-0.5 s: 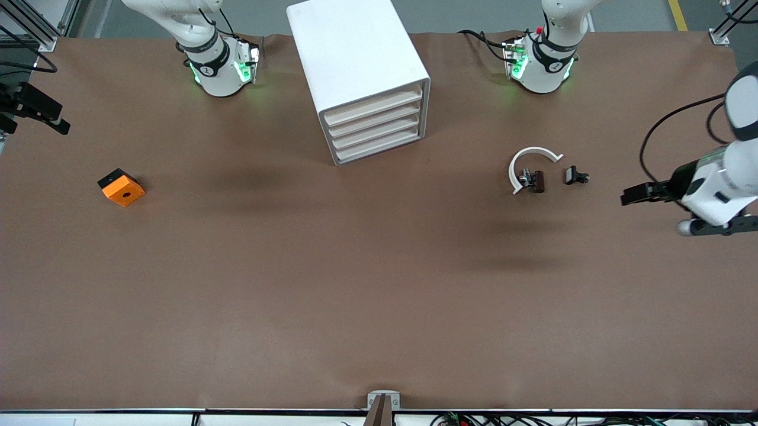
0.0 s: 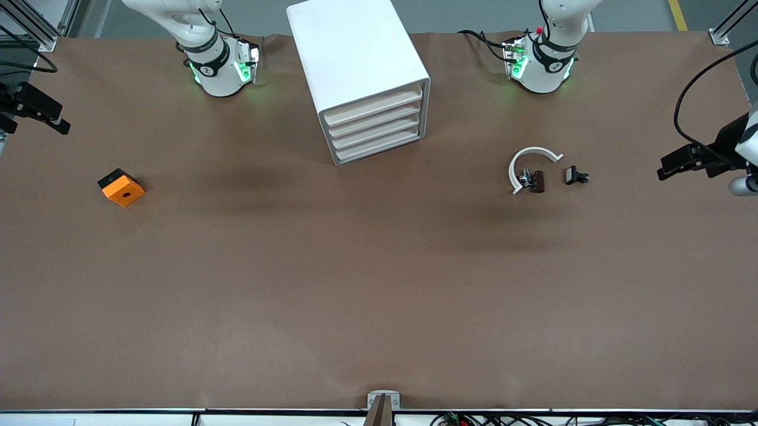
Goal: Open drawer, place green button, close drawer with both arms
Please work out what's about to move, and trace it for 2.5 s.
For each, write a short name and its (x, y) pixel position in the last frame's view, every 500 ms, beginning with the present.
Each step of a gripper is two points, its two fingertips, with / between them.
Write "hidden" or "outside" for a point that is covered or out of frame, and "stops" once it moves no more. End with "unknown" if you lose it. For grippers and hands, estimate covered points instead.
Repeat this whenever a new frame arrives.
robot's left gripper: (661, 177)/(706, 173) (664, 166)/(711, 163) (658, 165)/(706, 165) (652, 167)/(700, 167) (651, 166)/(702, 166) (647, 162)/(699, 163)

